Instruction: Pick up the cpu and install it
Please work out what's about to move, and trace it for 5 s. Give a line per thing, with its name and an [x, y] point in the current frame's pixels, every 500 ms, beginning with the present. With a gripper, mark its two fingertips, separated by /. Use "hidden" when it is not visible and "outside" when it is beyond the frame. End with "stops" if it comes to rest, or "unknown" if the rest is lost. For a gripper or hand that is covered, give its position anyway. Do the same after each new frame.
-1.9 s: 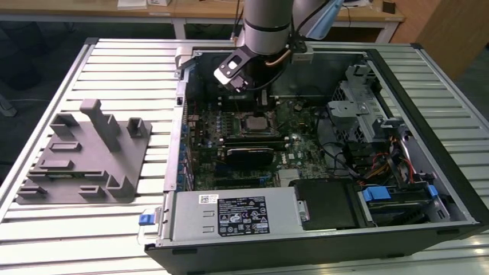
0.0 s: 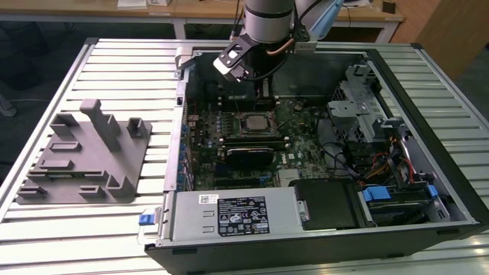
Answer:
gripper: [259, 109]/[259, 109] [259, 108]/[259, 108] [260, 106]/[259, 105] [260, 103]/[260, 102] [260, 101]/[260, 101] [261, 101]/[261, 101] [265, 101]/[265, 101] [270, 101]/[270, 101] [275, 101]/[275, 101] [280, 101]/[280, 101] [286, 101]/[286, 101]

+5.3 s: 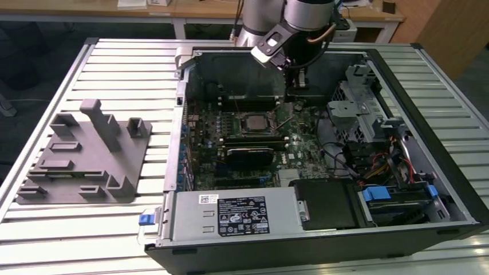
gripper: [289, 101]/[289, 101] [293, 101]/[293, 101] [295, 101]/[295, 101] [297, 103]/[297, 102] [299, 104]/[299, 104] [300, 106]/[300, 106] [300, 108]/[300, 107] [300, 108]/[300, 107] [299, 109]/[299, 109] [299, 109]/[299, 109] [295, 109]/[294, 109]

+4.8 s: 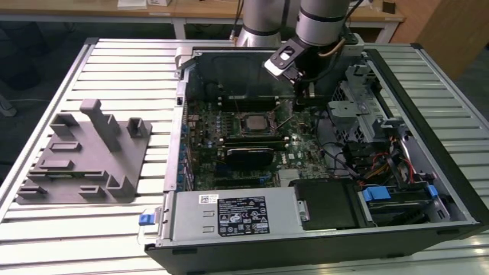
metal CPU socket retention bracket: [282, 115] [279, 114] [276, 114] [274, 113] [272, 113] [269, 114] [264, 118] [259, 121] stops
gripper: [296, 109]/[296, 109] [292, 109]/[292, 109] [287, 109]/[287, 109] [283, 109]/[283, 108] [280, 109]/[280, 108] [279, 108]/[279, 108] [277, 108]/[277, 108] [277, 108]/[277, 108] [276, 109]/[276, 108] stops

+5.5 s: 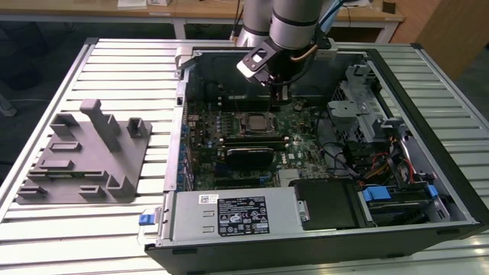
gripper: [273, 110]/[273, 110] [272, 112]/[272, 112] [268, 112]/[268, 112] [265, 113]/[265, 113] [261, 113]/[261, 113] stops

